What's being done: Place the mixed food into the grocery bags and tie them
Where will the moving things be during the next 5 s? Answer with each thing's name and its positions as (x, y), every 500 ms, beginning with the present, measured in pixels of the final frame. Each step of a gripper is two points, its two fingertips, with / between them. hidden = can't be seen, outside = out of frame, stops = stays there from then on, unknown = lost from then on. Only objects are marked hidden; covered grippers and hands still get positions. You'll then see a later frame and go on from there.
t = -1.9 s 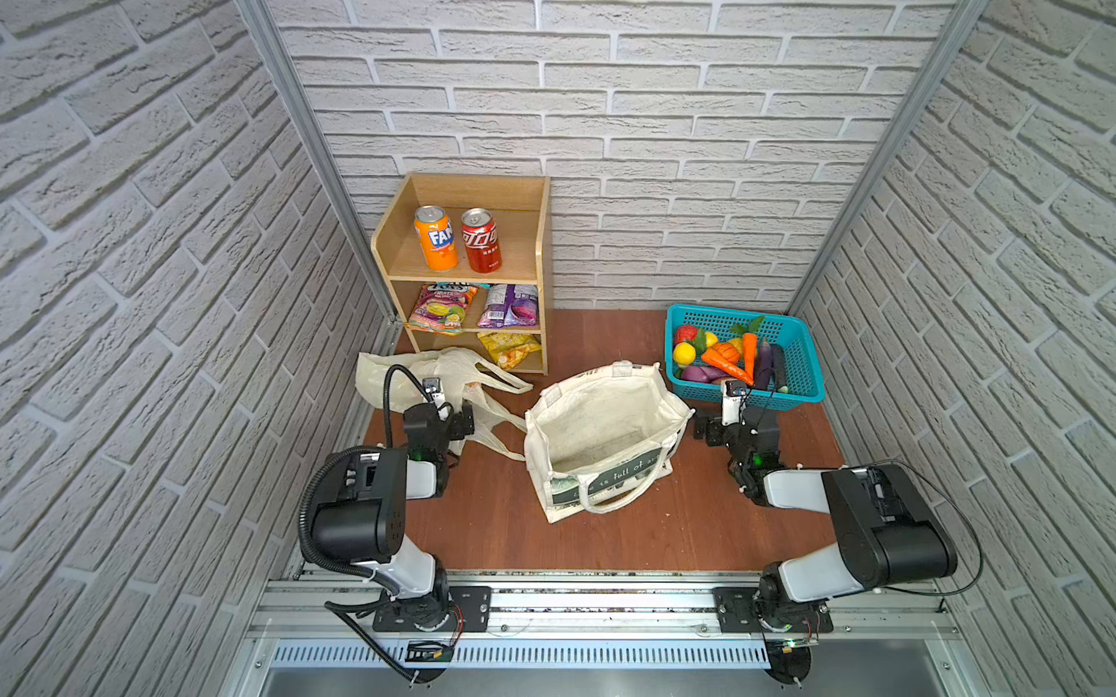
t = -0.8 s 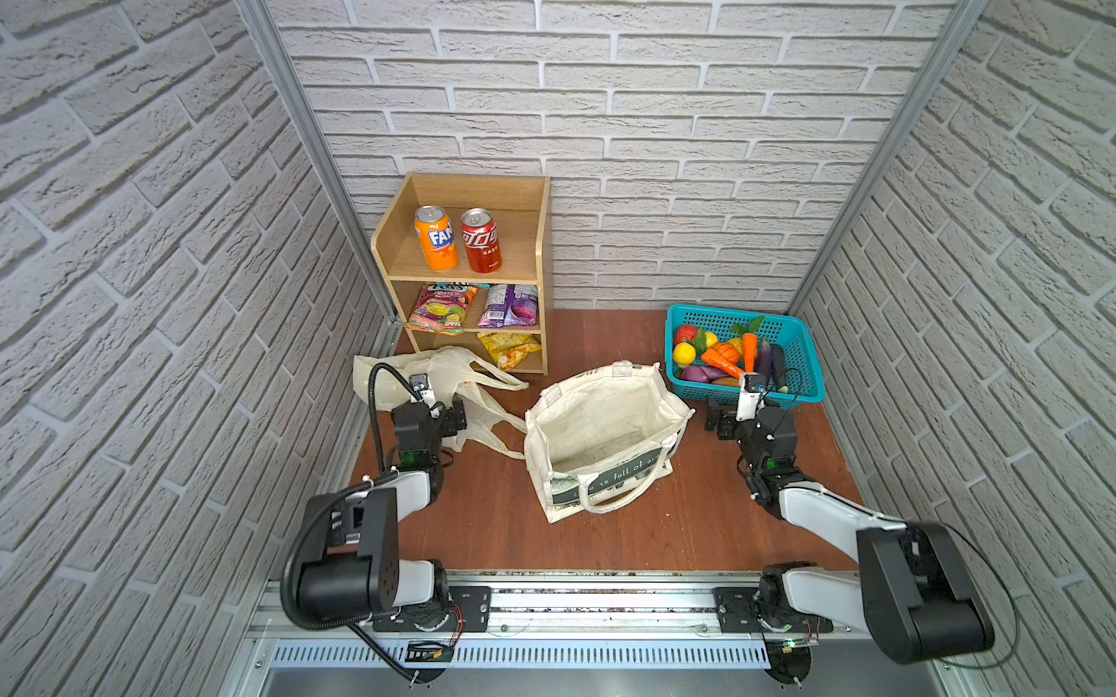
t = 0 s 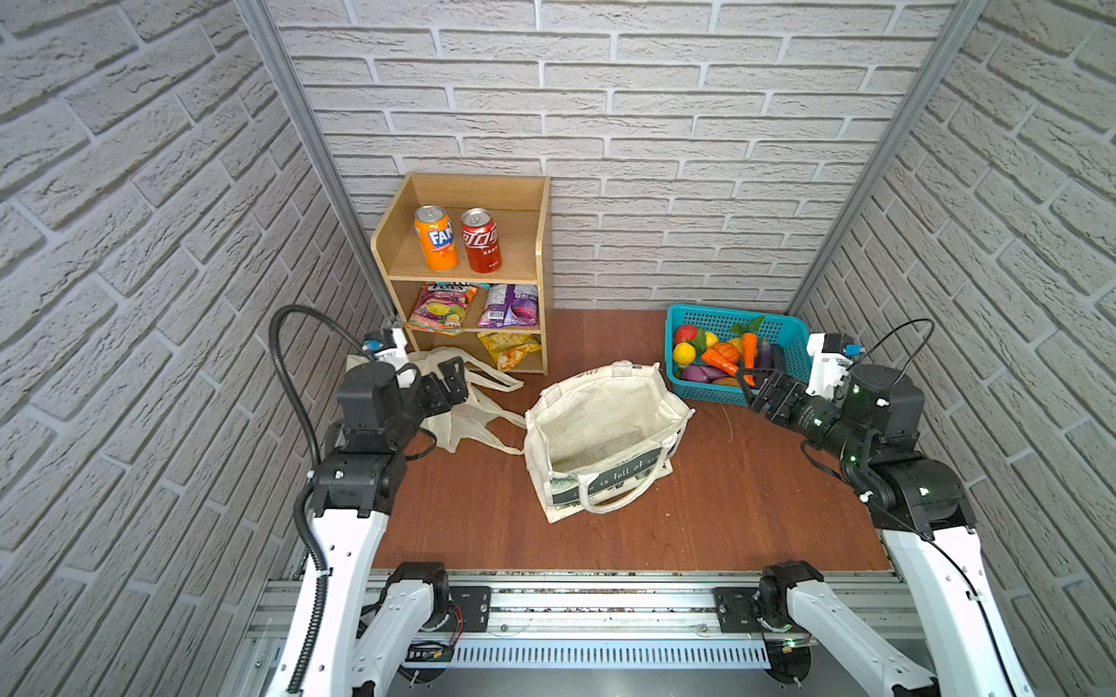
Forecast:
cream canvas tote bag: (603, 439) (603, 439) (602, 438) (602, 422) (605, 400) (612, 397) (612, 395) (619, 392) (626, 393) stops
robot's left gripper: (414, 376)/(460, 362) (530, 349)/(573, 367) (546, 354)/(583, 378) (573, 375)/(580, 379) (577, 371)/(578, 371) (593, 379)/(593, 379) (588, 367)/(588, 366) (546, 372)/(575, 359) (473, 336)/(514, 319) (419, 263)/(466, 245) (420, 253)/(465, 240)
robot's right gripper: (738, 371)/(766, 384) (666, 436)/(693, 449) (639, 437)/(670, 450) (647, 430)/(651, 431) (637, 375)/(640, 375) (637, 363)/(654, 367) (650, 376)/(651, 376) (644, 365)/(646, 365) (645, 375)/(660, 378) (656, 369)/(682, 371) (666, 363)/(693, 366)

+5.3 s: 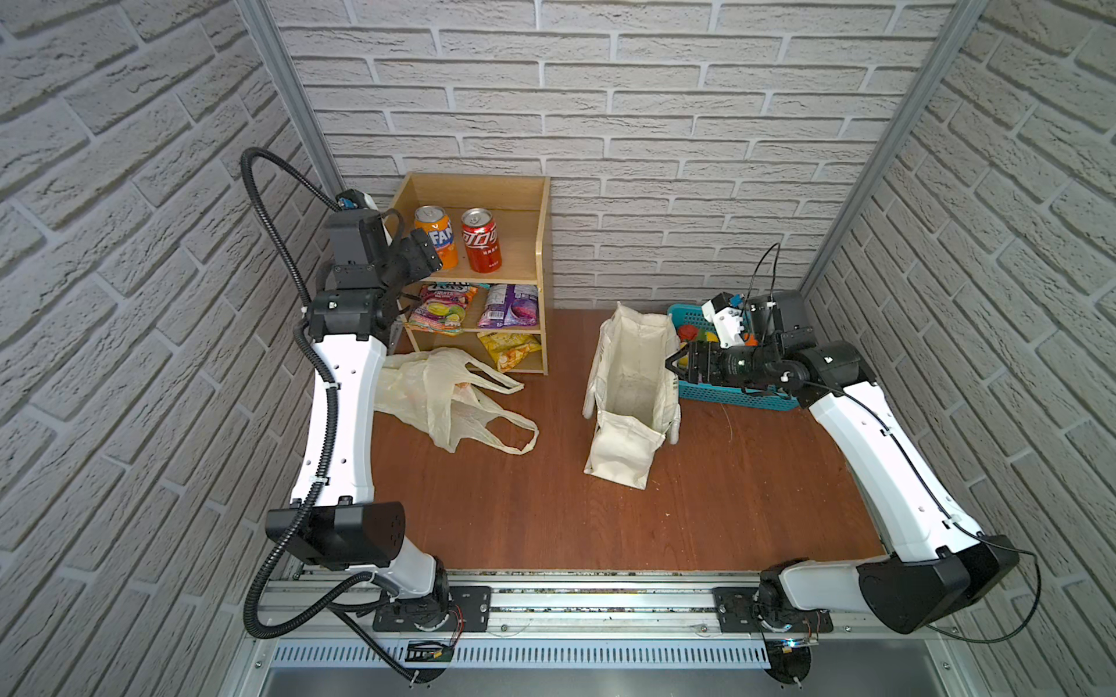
orange Fanta can: (436, 239) (436, 239) (436, 239) (434, 237) (431, 235) (478, 224) (550, 242) (634, 305) (652, 340) (653, 360) hidden
robot's left gripper: (387, 257)/(430, 240) (404, 258)/(444, 244) (413, 254)/(451, 241) (419, 247)/(453, 236) (419, 245)/(448, 237) (406, 230)/(438, 222) (540, 259)/(573, 264) (620, 317)/(648, 328) (632, 345)/(658, 355) (634, 362)/(659, 372) (625, 383)/(649, 392)
robot's right gripper: (669, 363)/(696, 367) (669, 364)/(697, 368) (669, 365)/(697, 369) (669, 366)/(696, 370) (669, 368)/(696, 372) (669, 369)/(696, 373) (673, 374)/(701, 379) (667, 375)/(685, 380) (672, 378)/(673, 378) stops

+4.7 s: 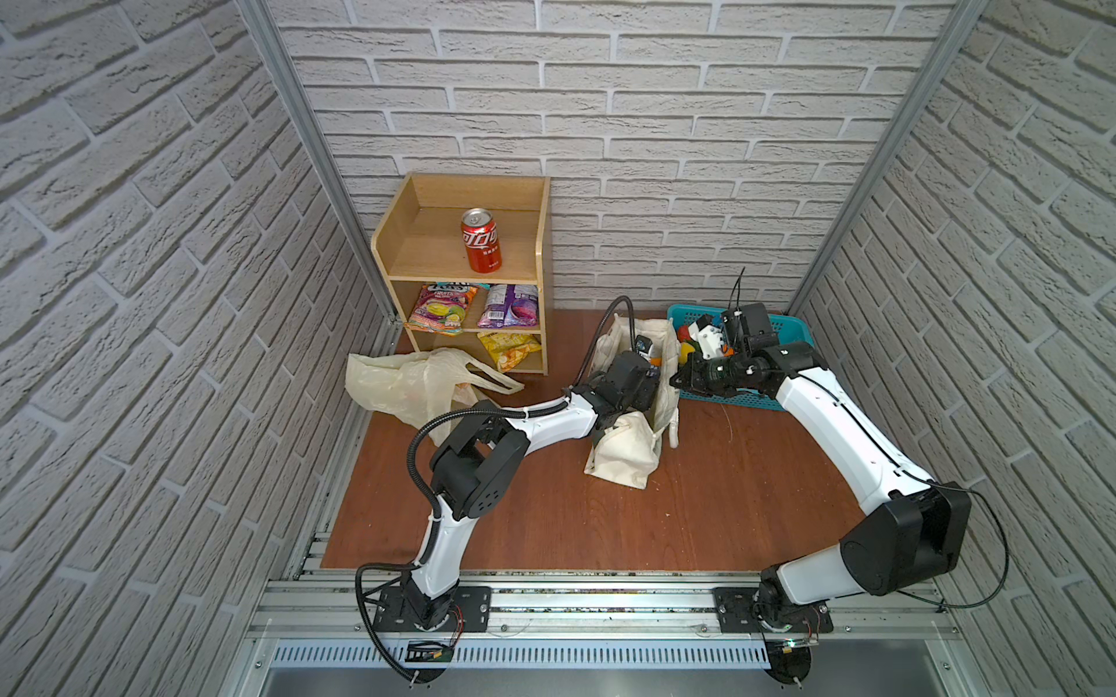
orange Fanta can: (650, 366) hidden hidden (631, 397) stops
robot's left gripper: (631, 372)/(655, 382) (625, 384)/(648, 393) (620, 377)/(657, 388) (618, 347)/(661, 356) (572, 349)/(616, 356) (520, 367)/(567, 369) (442, 380)/(476, 358) (470, 354)/(486, 335) (505, 331)/(516, 316) (512, 326)/(522, 311) (516, 323)/(522, 315)
robot's right gripper: (672, 382)/(673, 382) (667, 385)/(668, 385) (667, 385)/(668, 386) (674, 389)/(674, 389) (680, 387)/(681, 387) (682, 385)/(687, 386) (678, 381)/(696, 384) stops

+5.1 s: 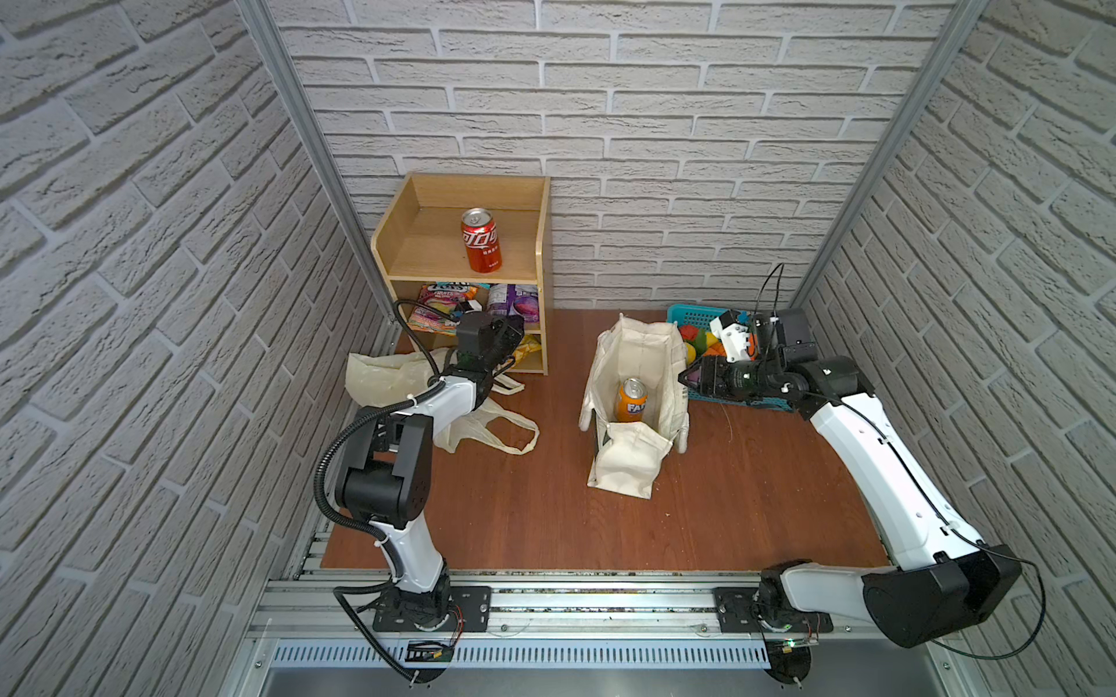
purple snack packet: (513, 305) (511, 305) (509, 308) (510, 308) (510, 308) (513, 312) (522, 322) (532, 331) (588, 339) (628, 362) (641, 390)
robot's left gripper: (517, 322)/(520, 317) (516, 320)/(517, 320) (506, 336)/(513, 328) (502, 340)/(521, 316) (502, 330)/(512, 316) (502, 322)/(503, 320) (488, 338)/(490, 336) (508, 338)/(510, 336) (601, 323)/(604, 323) (626, 352)/(629, 352) (636, 383)/(639, 384)

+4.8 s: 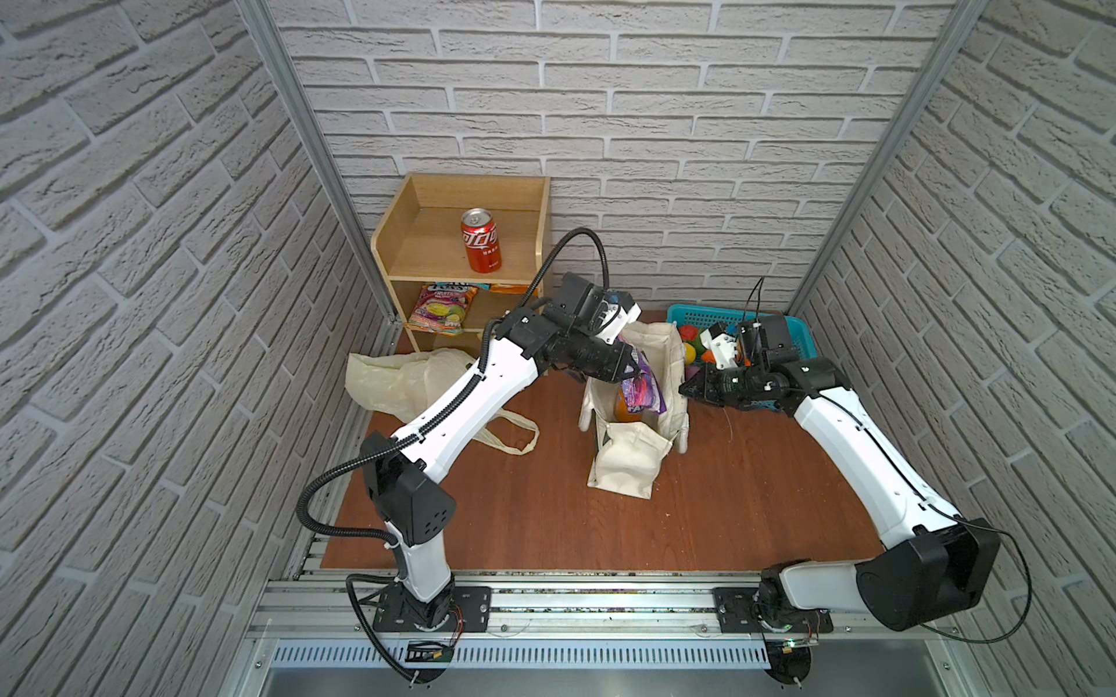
cream canvas tote bag: (633, 403) (633, 403) (633, 403) (633, 403) (632, 400) (619, 362) (609, 342) stops
orange Fanta can: (631, 401) hidden (631, 401) (631, 401) (631, 400) (616, 363) (600, 343) stops
purple snack packet: (642, 385) (640, 401) (645, 412) (648, 414) (648, 412) (634, 376) (619, 351) stops
robot's left gripper: (636, 371)/(639, 372) (638, 401)/(641, 402) (616, 392)/(635, 401) (583, 331)/(619, 345) (575, 364)/(606, 372) (596, 326)/(596, 326) (585, 313)/(586, 313) (566, 300)/(605, 306) (526, 338)/(571, 345) (475, 423)/(520, 421) (424, 426)/(467, 415)
robot's right gripper: (682, 389)/(682, 390) (682, 390)/(683, 390) (683, 389)/(684, 389) (684, 390)/(685, 390) (684, 390)/(685, 390) (664, 333)/(665, 333) (646, 308)/(646, 308) (654, 297)/(672, 305) (682, 337)/(700, 344) (668, 429)/(685, 432) (668, 431)/(687, 434)

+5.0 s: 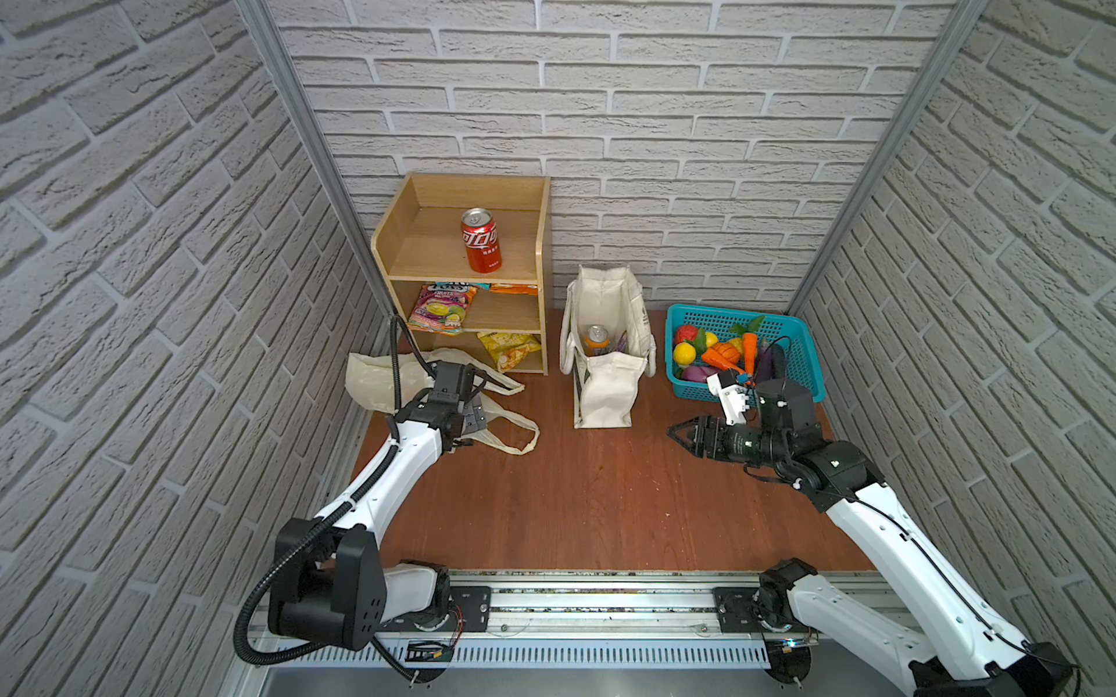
beige plastic bag: (436, 396) (441, 397) (450, 402) (477, 419) (501, 427) (511, 429) stops
robot's left gripper: (425, 426)/(468, 414) (448, 420)/(459, 418) (469, 416)/(469, 416) (501, 428)/(501, 428) (520, 415)/(520, 415) (526, 410)/(527, 410) (521, 407)/(522, 407) (506, 408)/(535, 412) (508, 416)/(546, 425) (500, 416)/(522, 418) (528, 409)/(528, 409)
robot's right gripper: (668, 431)/(687, 435) (671, 427)/(688, 429) (655, 435)/(672, 436) (609, 428)/(628, 427) (589, 422)/(612, 414) (580, 428)/(600, 418) (592, 420)/(593, 420) (594, 401)/(595, 400) (593, 400)/(593, 400) (594, 400)/(595, 400) (610, 375)/(622, 375)

